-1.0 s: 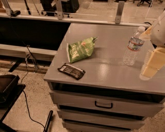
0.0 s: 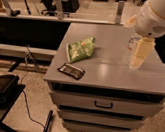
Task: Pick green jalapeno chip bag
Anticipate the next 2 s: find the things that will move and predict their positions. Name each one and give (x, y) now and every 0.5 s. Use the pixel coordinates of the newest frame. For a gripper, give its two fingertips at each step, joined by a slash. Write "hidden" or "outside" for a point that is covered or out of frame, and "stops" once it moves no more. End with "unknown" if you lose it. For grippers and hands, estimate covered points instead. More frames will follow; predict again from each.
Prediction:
robot gripper: (133, 68)/(131, 60) (116, 57)/(115, 49) (98, 53)/(97, 45) (93, 57)/(92, 48) (89, 56)/(89, 50)

